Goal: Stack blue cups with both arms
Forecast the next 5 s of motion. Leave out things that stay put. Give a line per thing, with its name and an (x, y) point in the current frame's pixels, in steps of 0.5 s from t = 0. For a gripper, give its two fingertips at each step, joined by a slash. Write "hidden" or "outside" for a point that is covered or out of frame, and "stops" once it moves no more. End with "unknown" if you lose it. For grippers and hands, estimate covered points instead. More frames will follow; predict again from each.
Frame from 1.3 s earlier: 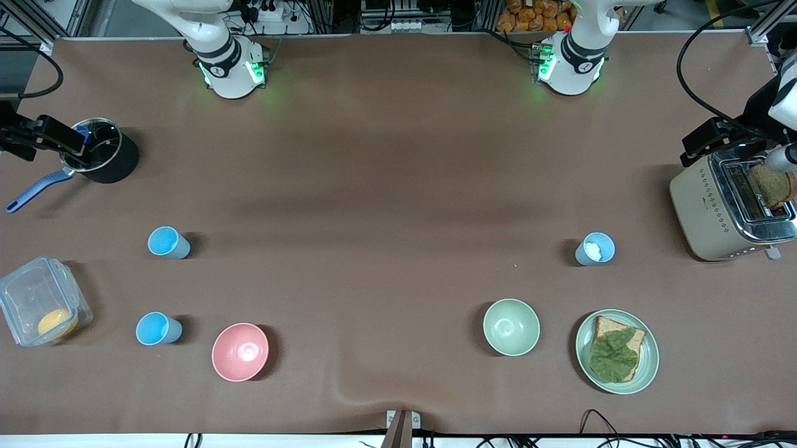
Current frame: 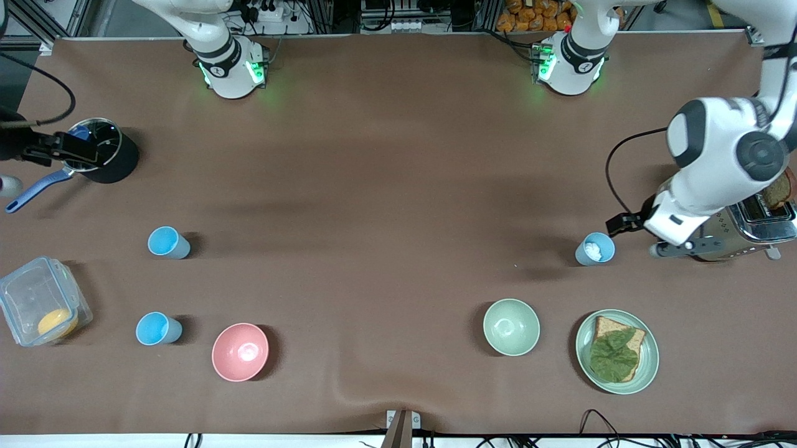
blue cup with white contents: (595, 249) (595, 249) (595, 249) (561, 244) (465, 223) (402, 217) (381, 223) stops
empty blue cup: (168, 243) (168, 243) (169, 243) (169, 243) (169, 243) (170, 242) (174, 240) (186, 241) (206, 240) (272, 226) (325, 218)
robot's left gripper: (612, 234)/(649, 230) (602, 243)/(635, 238) (602, 247)/(619, 245) (582, 245)/(583, 245) (474, 217)/(475, 216) (394, 213)/(395, 212) (386, 223)/(397, 216) (406, 240)/(437, 221) (538, 255)/(581, 245) (645, 233)/(696, 231) (674, 196)/(725, 195)
robot's right gripper: (54, 161)/(102, 162) (114, 216)/(152, 218) (119, 239)/(157, 241) (114, 245)/(149, 247) (131, 239)/(163, 241) (147, 238)/(159, 239) (156, 238)/(157, 238) (157, 240)/(158, 240) (191, 240)/(192, 240) (264, 226)/(265, 226) (349, 205)/(351, 204)

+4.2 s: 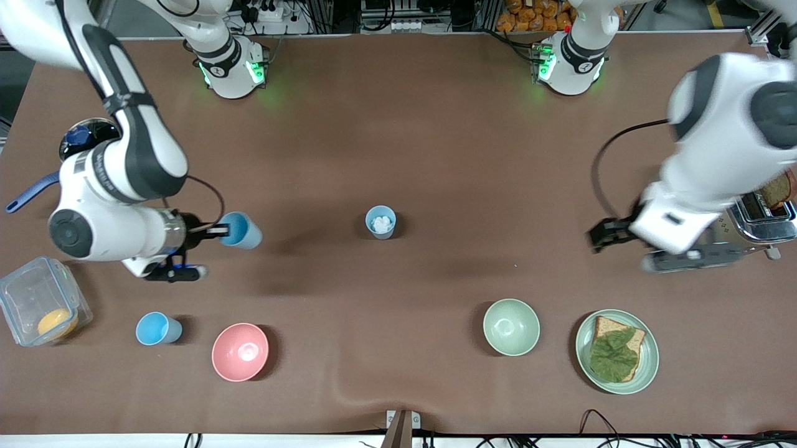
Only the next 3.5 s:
empty blue cup: (239, 231) (292, 223) (345, 215) (387, 208) (384, 210) stops
robot's left gripper: (596, 249)/(643, 243) (660, 219)/(712, 217) (674, 191)/(725, 190) (672, 176)/(724, 174) (675, 173)/(727, 170) stops
robot's right gripper: (224, 231)/(226, 231) (303, 218)/(304, 218) (360, 209)/(361, 209) (370, 205)/(371, 205) (367, 205)/(369, 204) (362, 206)/(377, 205) (281, 248)/(320, 245) (178, 230)/(221, 223)

